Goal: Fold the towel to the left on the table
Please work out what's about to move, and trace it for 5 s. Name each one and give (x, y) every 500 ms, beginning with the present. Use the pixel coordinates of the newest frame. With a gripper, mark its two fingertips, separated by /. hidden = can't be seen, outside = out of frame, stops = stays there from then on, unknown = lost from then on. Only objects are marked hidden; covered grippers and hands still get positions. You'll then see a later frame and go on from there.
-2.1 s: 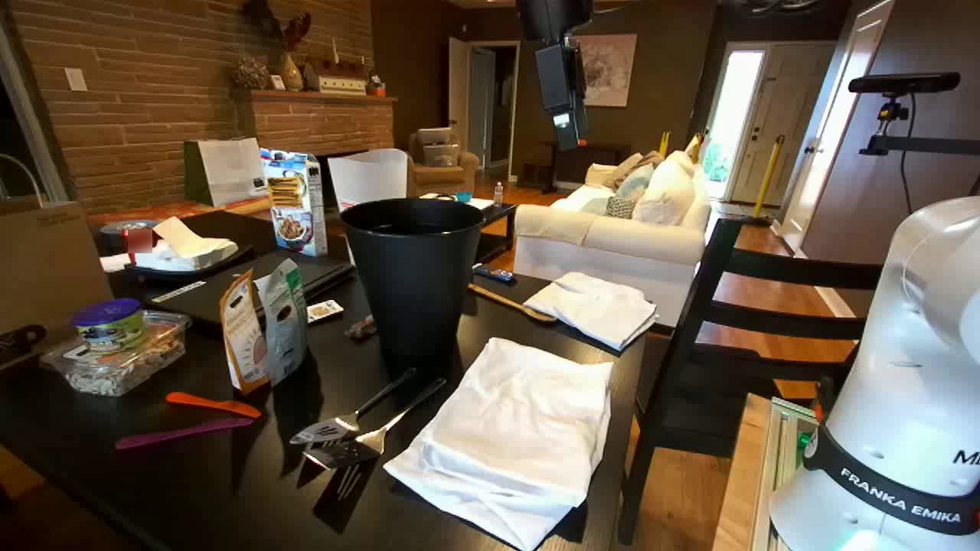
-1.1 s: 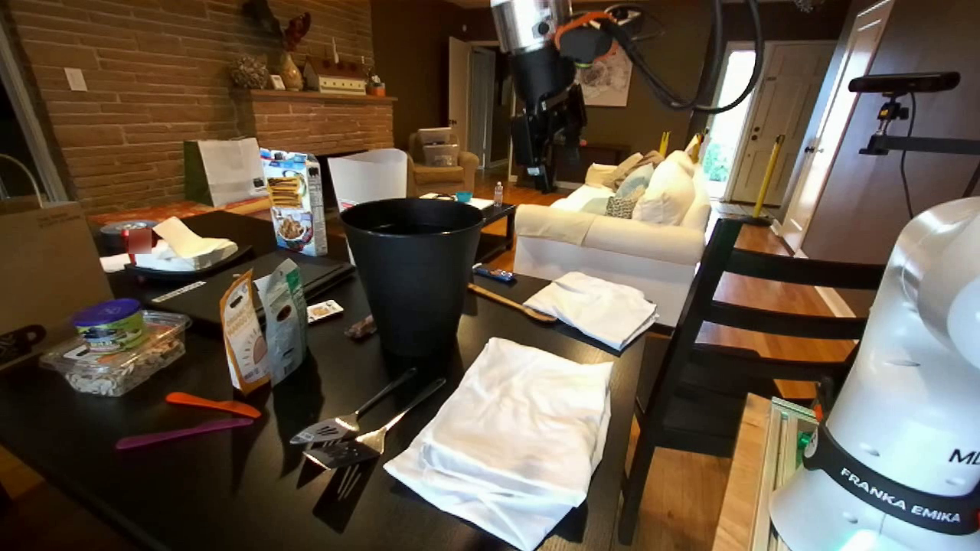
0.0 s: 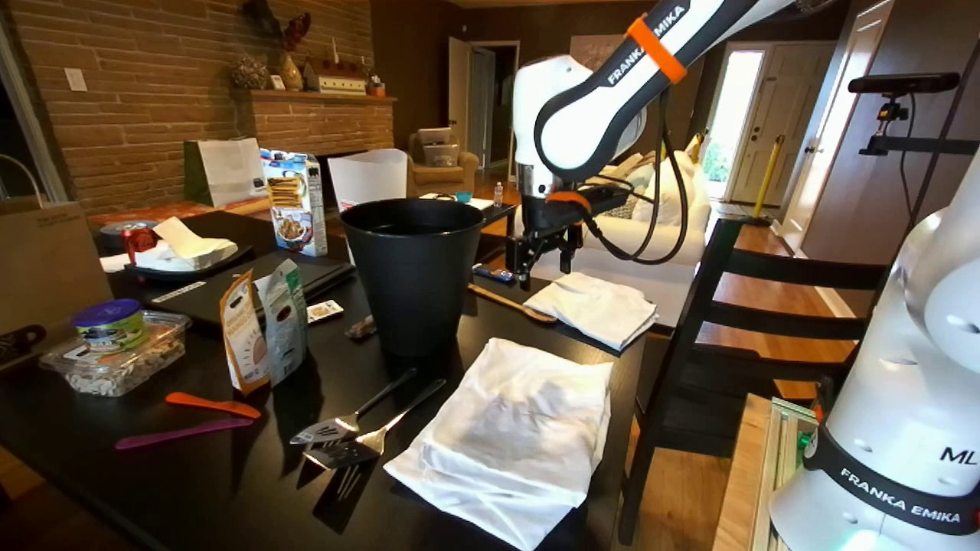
white towel: (510, 435) (510, 435) (510, 435) (510, 435) (510, 435) (510, 435) (511, 435) (511, 422) (512, 408) (514, 403) (520, 406)
gripper: (564, 270)/(527, 287) (563, 274)/(527, 291) (553, 303)/(518, 320) (535, 325)/(501, 340) (522, 332)/(488, 345) (511, 334)/(476, 346) (504, 341)/(485, 348) (500, 340)/(499, 340) (510, 315)/(509, 316) (514, 313)/(513, 314) (531, 313)/(530, 313)

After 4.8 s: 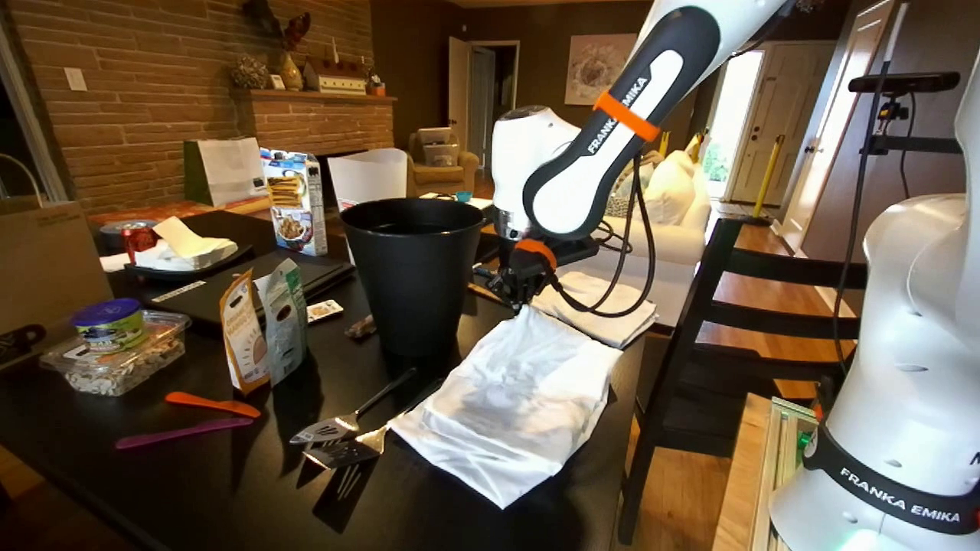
white towel: (516, 403) (526, 412) (542, 427) (539, 415) (516, 394) (506, 373) (507, 369) (508, 377) (508, 390) (508, 402) (510, 407)
gripper: (522, 314)/(520, 315) (552, 324)/(550, 324) (573, 351)/(571, 352) (552, 320)/(550, 320) (519, 294)/(517, 294) (508, 273)/(507, 273) (509, 282)/(508, 282) (527, 300)/(525, 301) (548, 335)/(546, 336) (556, 362)/(554, 363) (557, 379)/(553, 381)

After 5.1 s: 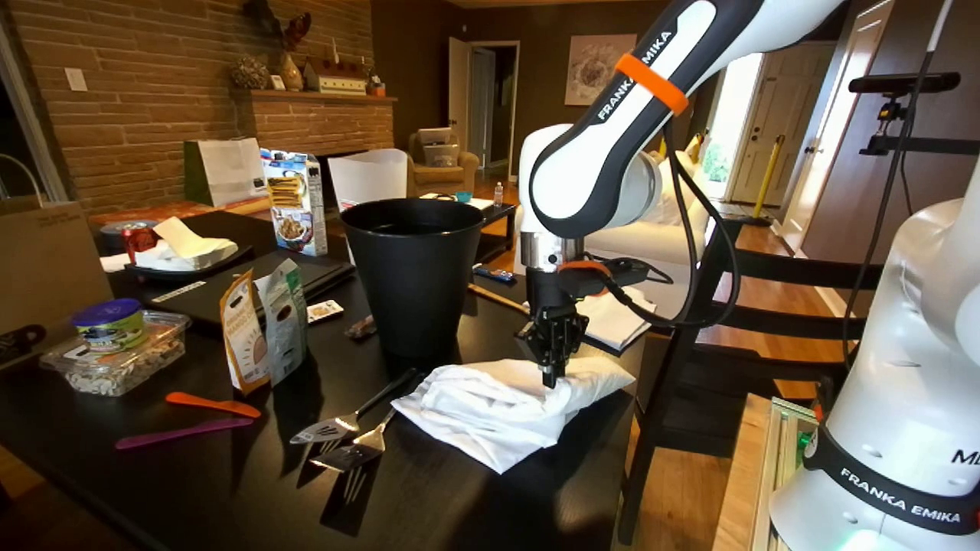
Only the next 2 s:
gripper: (558, 381)/(551, 384) (565, 378)/(536, 390) (557, 351)/(516, 363) (556, 318)/(515, 327) (565, 268)/(523, 277)

